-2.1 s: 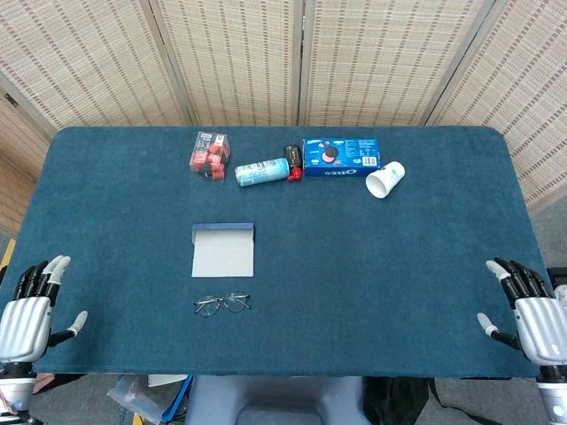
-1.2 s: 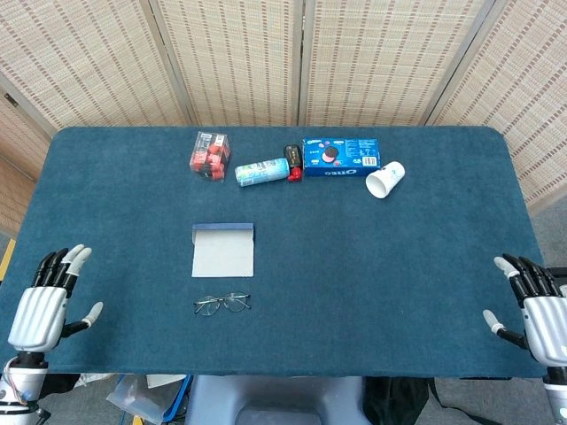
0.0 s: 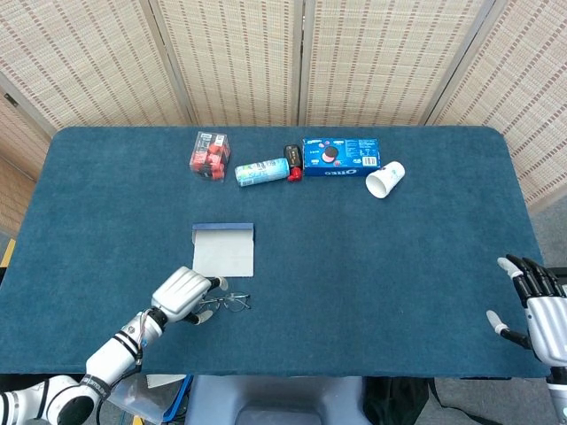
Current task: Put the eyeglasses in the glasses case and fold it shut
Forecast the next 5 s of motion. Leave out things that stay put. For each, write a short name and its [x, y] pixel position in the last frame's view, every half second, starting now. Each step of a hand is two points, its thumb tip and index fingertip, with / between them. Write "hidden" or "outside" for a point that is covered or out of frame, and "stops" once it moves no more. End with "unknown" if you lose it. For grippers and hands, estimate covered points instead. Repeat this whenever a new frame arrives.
wire-frame eyeglasses: [222, 304] [222, 304] [223, 305] [218, 312] [218, 313] [218, 313] [216, 313] [214, 310] [216, 289] [230, 264] [239, 254]
left hand: [211, 313]/[225, 288] [215, 314]/[231, 285] [219, 324]/[235, 295] [214, 324]/[227, 302] [215, 317]/[223, 301] [217, 314]/[220, 304] [215, 312]/[217, 306] [213, 308]/[214, 303] [214, 291]/[216, 285] [226, 268]/[228, 261] [236, 257]/[237, 251]

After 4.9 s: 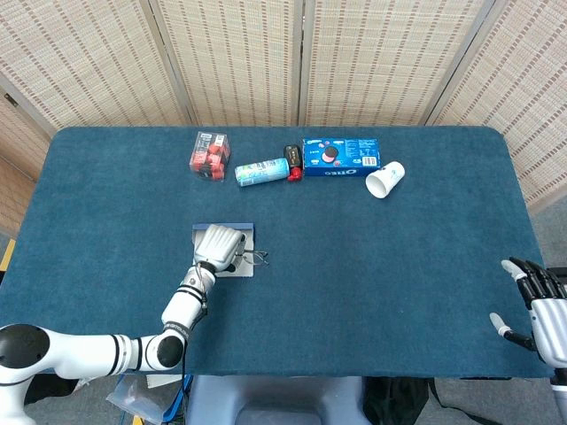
wire-frame eyeglasses: [241, 256] [230, 246] [222, 245] [223, 244] [223, 245] [223, 244] [219, 239] [217, 233] stops
left hand: [237, 259]/[238, 253] [229, 249]/[230, 242] [221, 248]/[223, 241] [220, 247]/[223, 238] [225, 253]/[243, 204] [222, 246]/[239, 199] [218, 240]/[232, 191] [214, 234]/[226, 183] [218, 238]/[227, 194] [214, 258]/[232, 210] [207, 271]/[229, 228]

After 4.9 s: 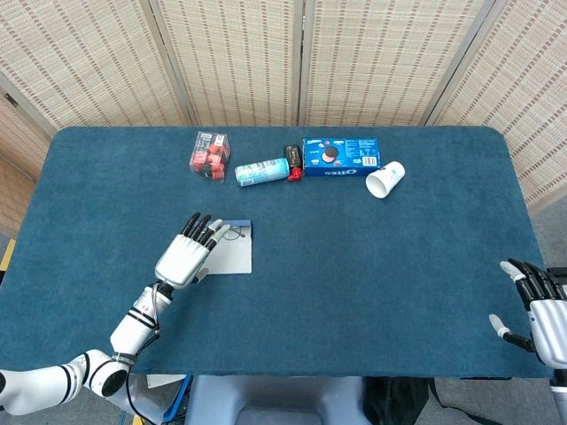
wire-frame eyeglasses: [217, 233] [217, 233] [217, 233] [217, 232] [218, 231] [221, 226] [224, 222] [225, 220] [225, 221] [222, 223] [201, 248]
blue folding glasses case: [221, 247] [221, 247] [221, 247] [221, 247] [222, 245] [224, 240] [227, 231] [229, 226] [228, 226] [226, 229] [206, 252]
left hand: [207, 270]/[229, 226] [205, 277]/[227, 236] [204, 276]/[226, 236] [204, 276]/[225, 235] [203, 273]/[223, 230] [203, 267]/[222, 223] [208, 253]/[222, 207] [216, 243]/[224, 205] [221, 243]/[225, 221] [218, 249]/[221, 228] [189, 268]/[191, 248]

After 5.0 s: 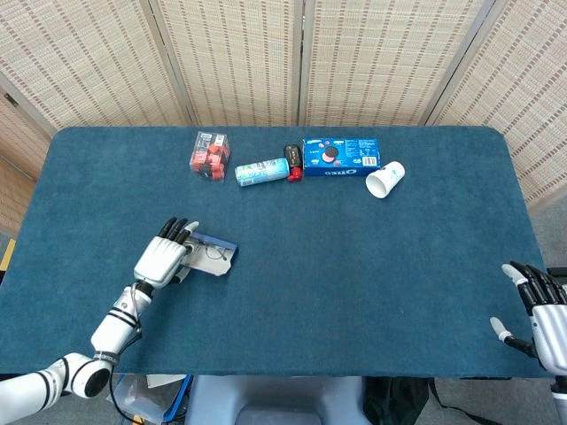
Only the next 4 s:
wire-frame eyeglasses: [201, 248] [181, 269] [182, 265] [183, 263] hidden hidden hidden hidden hidden
blue folding glasses case: [206, 252] [184, 273] [185, 266] [186, 260] [187, 256] stops
left hand: [189, 268]/[191, 248] [168, 288]/[175, 267] [172, 273]/[180, 252] [176, 261]/[185, 239] [180, 255]/[193, 224] [176, 262]/[194, 223] [178, 267]/[194, 233] [184, 266]/[196, 233] [184, 269]/[198, 221]

